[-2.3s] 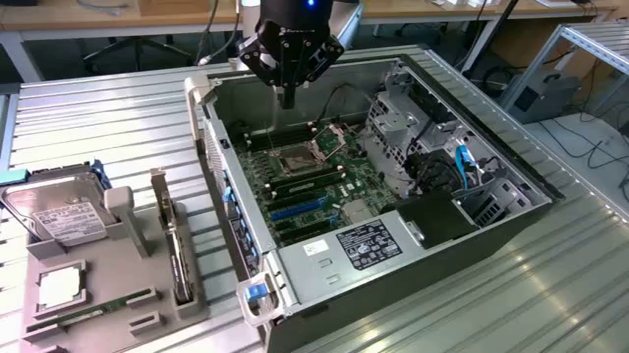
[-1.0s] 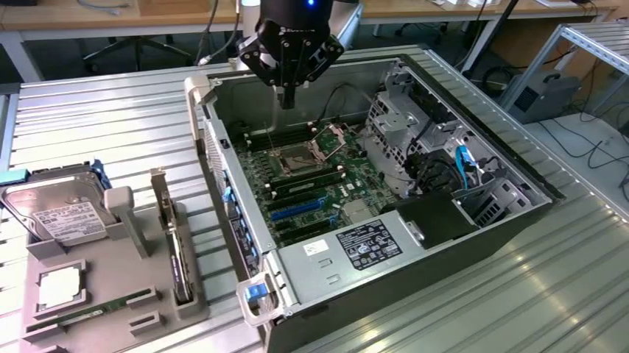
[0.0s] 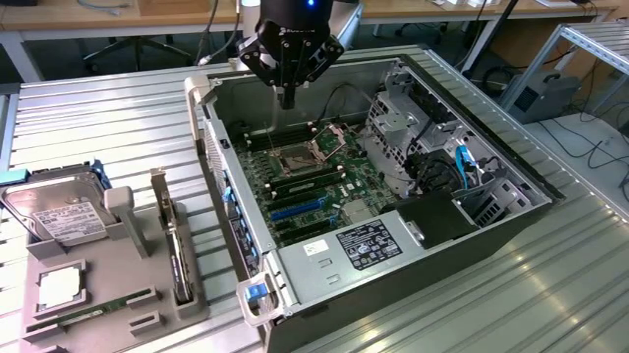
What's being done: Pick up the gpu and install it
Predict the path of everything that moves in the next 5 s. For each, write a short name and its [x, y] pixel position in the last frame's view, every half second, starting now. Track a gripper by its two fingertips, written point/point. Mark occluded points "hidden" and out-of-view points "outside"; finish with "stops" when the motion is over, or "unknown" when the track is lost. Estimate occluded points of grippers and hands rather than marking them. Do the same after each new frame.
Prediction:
gripper: [287, 100]/[287, 100] [280, 101]/[279, 101] [253, 106]/[253, 106] [226, 111]/[225, 111] [206, 115]/[205, 115] [194, 117]/[193, 117] [182, 119]/[181, 119] [167, 121]/[167, 121] [162, 122]/[161, 122] [153, 124]/[152, 124] [153, 126]/[152, 126]

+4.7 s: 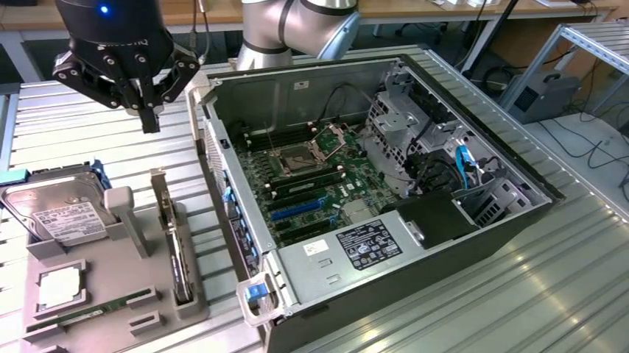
gripper: [153, 124]/[152, 124] [154, 134]/[153, 134] [155, 153]/[154, 153] [155, 169]/[155, 169] [156, 172]/[155, 173] [156, 181]/[155, 181] [153, 186]/[152, 186] [149, 188]/[148, 188] stops

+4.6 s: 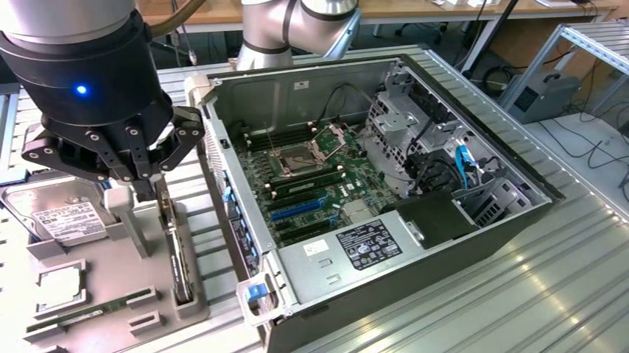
gripper: [149, 191]/[148, 192] [149, 192]/[148, 192] [161, 189]/[136, 194] [164, 194]/[136, 199] [169, 206]/[142, 211] [171, 214]/[146, 219] [173, 218]/[148, 223] [174, 222]/[150, 227] [175, 225]/[151, 230] stops

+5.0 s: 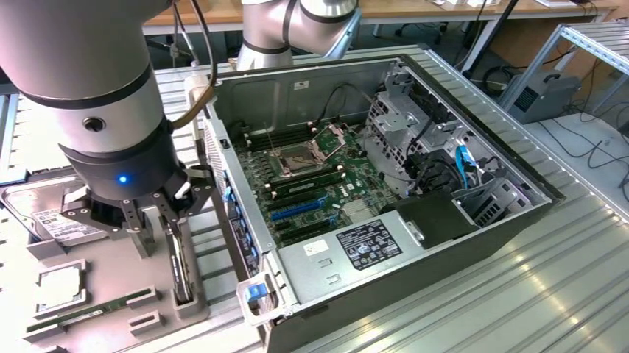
gripper: [176, 228]/[153, 234] [178, 232]/[154, 237] [179, 236]/[157, 242] [181, 239]/[159, 244] [185, 241]/[163, 247] [187, 247]/[166, 252] stops

